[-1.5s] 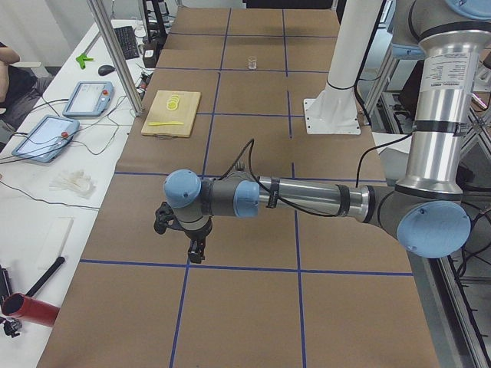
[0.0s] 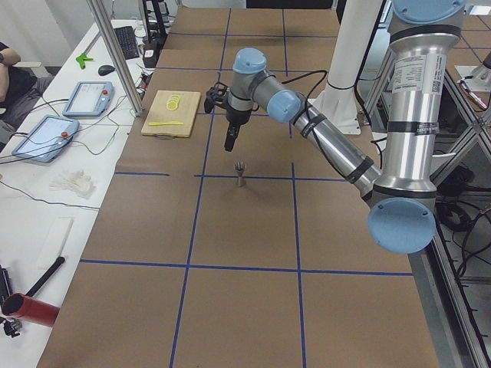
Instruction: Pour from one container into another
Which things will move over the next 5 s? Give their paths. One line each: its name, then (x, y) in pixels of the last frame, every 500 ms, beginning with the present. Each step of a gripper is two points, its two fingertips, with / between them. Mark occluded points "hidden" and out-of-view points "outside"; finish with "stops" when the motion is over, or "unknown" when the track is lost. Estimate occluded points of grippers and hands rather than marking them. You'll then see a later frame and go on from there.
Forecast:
robot's left gripper: (228, 152)/(234, 133) (255, 152)/(257, 134) (268, 162)/(266, 145) (269, 177)/(265, 161) (258, 175)/(254, 160) (251, 178)/(249, 163) (248, 179)/(246, 164) (246, 179)/(244, 165) (244, 180)/(242, 166) (241, 180)/(239, 167) (240, 180)/(238, 168)
robot's right gripper: (240, 3)/outside (239, 4)/outside (238, 4)/outside (238, 4)/outside (242, 7)/(244, 2) (249, 11)/(251, 6) (253, 14)/(255, 9) (257, 19)/(259, 13) (258, 25)/(261, 19) stops

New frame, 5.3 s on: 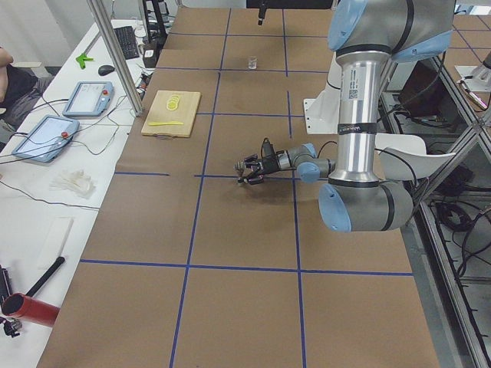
steel jigger: (240, 174) (240, 174) (238, 166) (235, 154) (232, 141) (231, 135) (231, 129) stops
robot's left gripper: (238, 181)/(236, 169) (236, 181)/(234, 171) (233, 177)/(232, 173) (228, 167)/(227, 163) (226, 147)/(225, 144) (227, 137)/(227, 134) (226, 130)/(227, 127) stops
robot's right gripper: (259, 26)/(262, 21) (259, 26)/(262, 21) (259, 26)/(262, 21) (259, 26)/(261, 21) (260, 32)/(262, 26) (262, 38)/(262, 31) (261, 47)/(260, 39) (258, 53)/(256, 46) (255, 60)/(254, 52) (253, 64)/(252, 55) (252, 68)/(251, 59)

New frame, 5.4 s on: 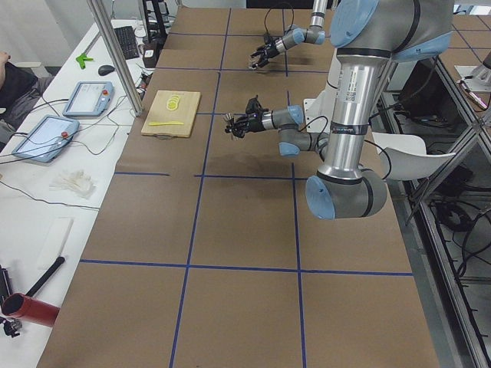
steel jigger: (231, 127) (231, 127) (231, 127) (231, 127) (231, 127) (231, 126) (234, 123) (239, 116) (245, 110) (250, 104) (253, 99)
small clear glass beaker: (252, 63) (252, 63) (252, 63) (252, 63) (252, 63) (253, 63) (252, 63) (247, 63) (243, 62) stops
robot's left gripper: (226, 131)/(227, 128) (226, 131)/(227, 128) (226, 131)/(227, 128) (226, 131)/(227, 128) (226, 131)/(227, 128) (226, 131)/(227, 128) (226, 129)/(227, 127) (228, 123)/(229, 121) (238, 113)/(239, 111) (247, 110)/(248, 107) (251, 105)/(253, 103)
robot's right gripper: (252, 68)/(251, 59) (252, 68)/(251, 60) (251, 68)/(250, 61) (252, 68)/(251, 61) (252, 69)/(251, 61) (251, 68)/(250, 63) (252, 68)/(251, 64) (248, 64)/(246, 59) (241, 67)/(238, 62) (238, 67)/(234, 61) (237, 67)/(232, 61)

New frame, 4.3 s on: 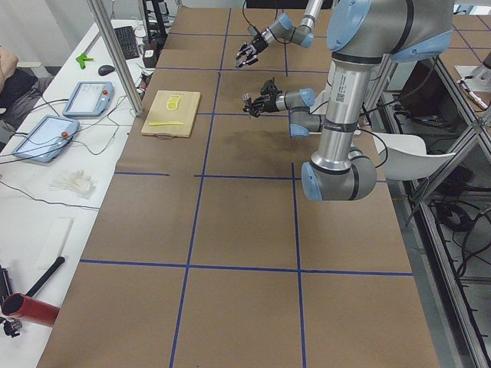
steel jigger: (249, 106) (251, 101) (254, 97) (255, 93) (255, 92) (255, 90) stops
robot's left gripper: (244, 110)/(246, 108) (249, 107)/(251, 105) (251, 100)/(254, 98) (252, 95)/(254, 93) (251, 94)/(253, 92) stops

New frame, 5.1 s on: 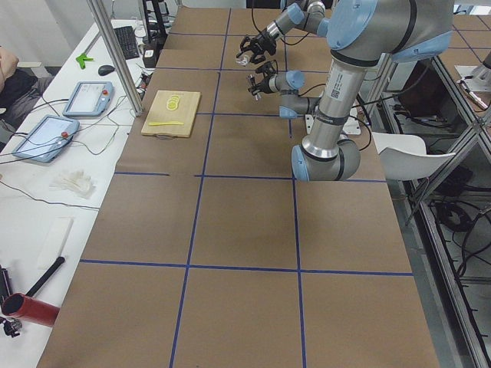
small clear glass beaker: (243, 59) (244, 59) (244, 59) (243, 58) (244, 57) (246, 57) (246, 57) (246, 56) (244, 53) (242, 48) (240, 43)
robot's right gripper: (243, 65)/(237, 58) (244, 66)/(238, 59) (243, 64)/(237, 58) (242, 62)/(236, 56) (243, 62)/(237, 55) (243, 62)/(238, 56) (244, 63)/(238, 56) (245, 62)/(239, 54) (242, 59)/(236, 51) (236, 52)/(232, 44) (236, 48)/(233, 42)

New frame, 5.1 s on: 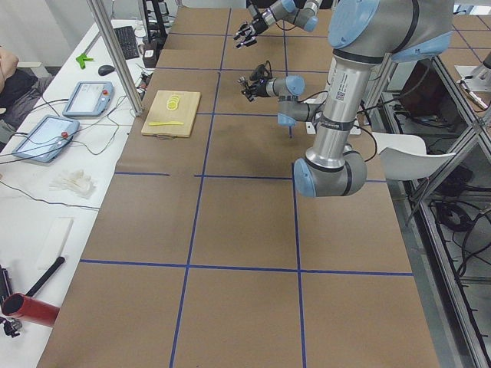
steel jigger: (246, 89) (241, 109) (235, 130) (230, 150) (232, 163) (235, 175) (237, 180) (236, 178) stops
robot's left gripper: (243, 93)/(245, 90) (233, 114)/(234, 111) (225, 138)/(226, 135) (224, 155)/(225, 152) (226, 170)/(226, 166) (231, 186)/(231, 182) (232, 187)/(232, 183) (232, 186)/(231, 183) (231, 183)/(230, 179) (228, 180)/(226, 176) (225, 183)/(224, 179)

